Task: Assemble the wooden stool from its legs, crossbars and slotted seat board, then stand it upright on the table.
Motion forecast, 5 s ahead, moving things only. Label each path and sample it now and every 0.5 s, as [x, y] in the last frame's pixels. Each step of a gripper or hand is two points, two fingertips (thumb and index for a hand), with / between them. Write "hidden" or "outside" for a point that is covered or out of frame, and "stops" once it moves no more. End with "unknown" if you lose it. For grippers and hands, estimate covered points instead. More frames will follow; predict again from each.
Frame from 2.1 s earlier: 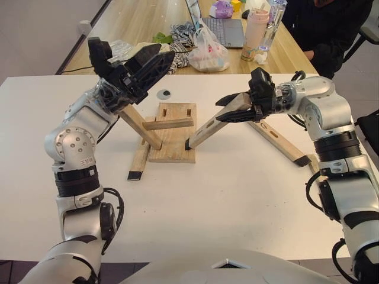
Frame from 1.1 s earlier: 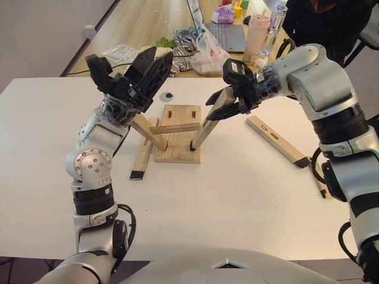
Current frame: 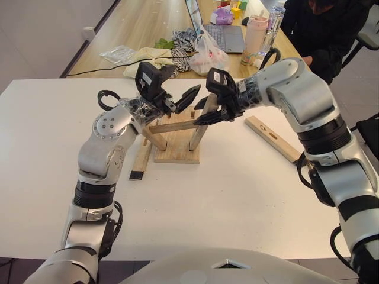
slotted wooden seat board: [178, 134] [172, 134] [172, 134] [172, 135] [173, 135] [175, 134] [175, 132] [189, 151] [191, 150] stops
wooden stool leg: [140, 124] [133, 125] [133, 125] [134, 125] [135, 125] [136, 123] [135, 120] [163, 95] [166, 95] [183, 89] [193, 86]
wooden stool leg: [203, 122] [197, 123] [195, 123] [196, 124] [196, 124] [197, 123] [196, 121] [143, 130] [145, 132] [146, 111] [146, 98]
short wooden crossbar: [174, 127] [166, 126] [166, 126] [166, 127] [166, 129] [167, 128] [166, 127] [158, 118] [160, 117] [167, 105] [171, 98]
black-tipped wooden stool leg: [144, 149] [142, 150] [142, 150] [142, 150] [143, 150] [143, 149] [143, 148] [114, 144] stops
left gripper: [176, 66]/[201, 85] [153, 40]/[178, 48] [159, 77]/[172, 80] [165, 94]/[176, 97] [171, 110]/[179, 114] [137, 99]/[143, 102] [109, 102]/[114, 105] [152, 78]/[155, 81] [130, 120]/[133, 123] [164, 129]/[167, 131] [149, 130]/[153, 132]
right gripper: [194, 108]/[193, 123] [186, 108]/[185, 123] [185, 108]/[184, 123] [198, 84]/[198, 97] [212, 60]/[213, 72] [216, 69]/[219, 75] [208, 93]/[213, 92] [155, 114]/[159, 111] [214, 120]/[217, 117] [214, 136]/[217, 133] [219, 143]/[221, 140]

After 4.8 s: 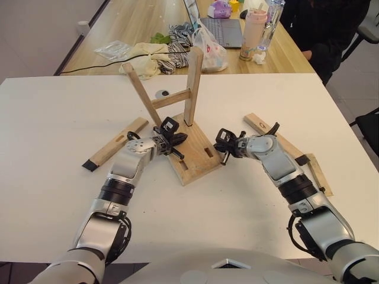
slotted wooden seat board: [189, 148] [187, 147] [189, 145] [191, 143] [196, 140] [206, 139] stops
wooden stool leg: [193, 86] [193, 85] [199, 84] [204, 82] [212, 81] [225, 81] [223, 81] [221, 81] [220, 80] [223, 80] [223, 80]
wooden stool leg: [146, 98] [146, 97] [151, 93] [156, 90] [164, 86] [177, 84] stops
short wooden crossbar: [171, 99] [171, 97] [176, 95] [181, 92] [188, 90] [201, 88] stops
black-tipped wooden stool leg: [115, 144] [117, 143] [122, 145] [127, 147] [132, 148] stops
short wooden crossbar with black mark: [320, 175] [322, 176] [322, 176] [322, 176] [322, 176] [322, 176] [320, 176] [324, 151] [303, 113] [206, 45] [195, 66]
left gripper: [185, 134]/[188, 136] [97, 124]/[100, 125] [122, 129]/[125, 131] [147, 134]/[150, 136] [167, 137]/[170, 139] [163, 131]/[166, 132] [151, 128]/[155, 128] [153, 115]/[157, 115] [160, 92]/[165, 92] [186, 43]/[194, 44] [188, 46]/[194, 48]
right gripper: [214, 146]/[216, 143] [226, 140]/[228, 137] [222, 140]/[224, 137] [218, 141]/[220, 138] [225, 135]/[225, 134] [273, 123]/[265, 128] [329, 173]/[313, 182] [331, 155]/[320, 161] [312, 125]/[302, 129] [222, 64]/[209, 74] [209, 78]/[198, 88]

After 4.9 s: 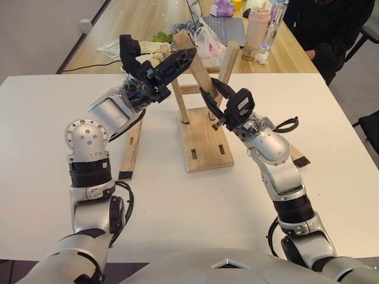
black-tipped wooden stool leg: [131, 147] [131, 147] [131, 147] [131, 147] [130, 147] [128, 146] [127, 144] [124, 132] [119, 105] [114, 79] [135, 65]
short wooden crossbar with black mark: [197, 66] [187, 67] [120, 78] [114, 117] [118, 124] [119, 126] [119, 127] [112, 114] [99, 88] [86, 63] [97, 49]
left gripper: [191, 48]/[197, 50] [176, 38]/[182, 39] [104, 52]/[110, 53] [102, 99]/[107, 99] [110, 106]/[115, 107] [109, 111]/[116, 111] [116, 123]/[124, 123] [122, 129]/[130, 129] [117, 114]/[125, 114] [111, 98]/[120, 98] [125, 93]/[133, 96]
right gripper: [211, 78]/[200, 88] [202, 79]/[191, 89] [227, 94]/[214, 102] [247, 78]/[242, 79] [247, 78]/[243, 78] [242, 80]/[238, 81] [240, 82]/[236, 83] [239, 81]/[234, 82] [239, 75]/[234, 75] [240, 69]/[233, 69] [239, 58]/[237, 57]

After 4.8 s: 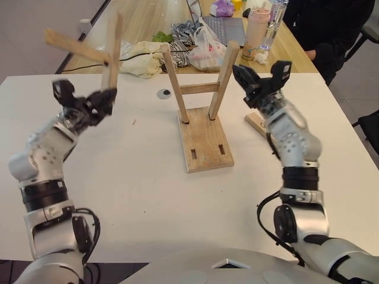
slotted wooden seat board: [205, 139] [205, 139] [205, 139] [205, 139] [205, 139] [205, 139] [205, 139] [204, 138] [204, 131] stops
short wooden crossbar: [199, 88] [199, 88] [199, 88] [199, 88] [199, 88] [198, 89] [198, 89] [198, 89] [199, 82] stops
black-tipped wooden stool leg: [111, 63] [170, 69] [230, 75] [229, 80] [245, 109] [244, 110] [243, 112] [240, 112] [239, 104] [237, 104] [236, 103]
short wooden crossbar with black mark: [78, 47] [127, 52] [176, 56] [182, 56] [213, 101] [213, 106] [213, 111] [210, 113] [209, 108] stops
left gripper: [108, 89]/[117, 89] [149, 99]/[158, 106] [189, 109]/[198, 123] [189, 109]/[197, 123] [182, 106]/[182, 113] [189, 129]/[193, 137] [203, 151]/[208, 160] [203, 168]/[205, 172] [202, 173]/[204, 176] [197, 162]/[199, 166] [191, 152]/[193, 156]
right gripper: [240, 65]/[233, 66] [239, 49]/[243, 44] [238, 32]/[253, 23] [246, 34]/[257, 27] [255, 72]/[258, 75] [251, 76]/[252, 81] [247, 79]/[246, 87] [241, 80]/[242, 89] [241, 76]/[241, 86] [239, 75]/[239, 86] [237, 75]/[237, 87]

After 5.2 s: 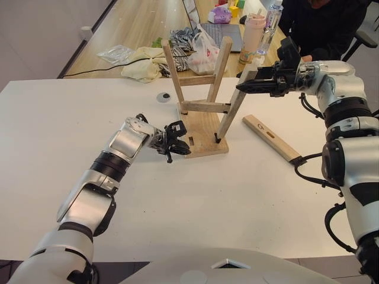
black-tipped wooden stool leg: [235, 103] [236, 102] [236, 101] [237, 103] [236, 106] [233, 110] stops
short wooden crossbar with black mark: [206, 107] [207, 106] [207, 105] [207, 108] [206, 112] [204, 116] stops
wooden stool leg marked 6: [274, 140] [275, 140] [276, 141] [276, 141] [275, 141] [273, 140] [272, 140] [272, 141] [271, 141] [266, 115] [229, 17]
left gripper: [189, 147]/[191, 152] [191, 146]/[193, 151] [192, 145]/[194, 150] [194, 147]/[197, 151] [194, 149]/[196, 153] [188, 151]/[190, 155] [177, 145]/[180, 149] [158, 127]/[162, 130] [142, 100]/[146, 102] [138, 38]/[140, 39] [144, 0]/[131, 0]
right gripper: [236, 75]/[236, 87] [237, 74]/[236, 85] [237, 73]/[237, 84] [238, 76]/[238, 89] [239, 81]/[238, 95] [238, 85]/[236, 101] [246, 97]/[240, 114] [265, 123]/[254, 137] [281, 144]/[266, 155] [278, 117]/[267, 127] [256, 16]/[242, 42]

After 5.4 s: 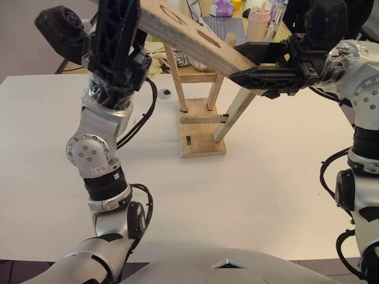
slotted wooden seat board: [201, 128] [202, 128] [203, 127] [203, 127] [204, 127] [204, 128] [204, 128] [194, 129] [190, 130] [190, 130] [204, 137]
wooden stool leg: [220, 72] [221, 72] [222, 71] [222, 71] [222, 72] [223, 73] [223, 75] [224, 81] [227, 85] [227, 85] [251, 103]
wooden stool leg: [175, 73] [176, 73] [176, 73] [175, 73] [176, 73] [178, 75] [179, 76] [181, 73] [186, 70] [185, 70] [215, 78]
short wooden crossbar: [198, 78] [198, 78] [199, 78] [198, 78] [199, 78] [200, 80] [201, 81] [202, 82] [205, 83] [204, 83] [230, 97]
black-tipped wooden stool leg: [235, 112] [235, 112] [236, 111] [236, 110] [237, 111] [237, 112] [237, 114] [212, 121] [198, 124] [197, 124] [194, 134]
short wooden crossbar with black mark: [204, 119] [204, 119] [205, 119] [206, 117] [207, 118] [207, 120] [208, 121] [186, 121] [174, 120] [173, 120] [178, 120]
wooden stool leg marked 6: [184, 37] [155, 37] [82, 42] [161, 105] [171, 110] [177, 114] [183, 118] [160, 109] [150, 104] [149, 104] [163, 99]
left gripper: [135, 0]/[124, 0] [105, 0]/[97, 0] [28, 13]/[29, 13] [144, 67]/[151, 69] [168, 75]/[174, 88] [179, 85]/[184, 99] [191, 95]/[194, 111] [165, 111]/[174, 122] [137, 132]/[151, 139] [189, 137]/[203, 145] [192, 143]/[205, 149]
right gripper: [235, 47]/[229, 77] [228, 57]/[225, 82] [238, 67]/[236, 91] [246, 81]/[243, 100] [247, 83]/[244, 101] [247, 86]/[243, 104] [246, 89]/[243, 107] [237, 112]/[231, 133] [227, 118]/[217, 134] [240, 126]/[230, 136] [255, 106]/[245, 118]
human hand: outside outside [321, 7]/[317, 10] [317, 4]/[312, 6] [313, 9]/[305, 12] [312, 14]/[304, 17] [312, 18]/[302, 21] [309, 11]/[299, 15] [312, 9]/[300, 14] [313, 5]/[307, 8] [318, 5]/[312, 8]

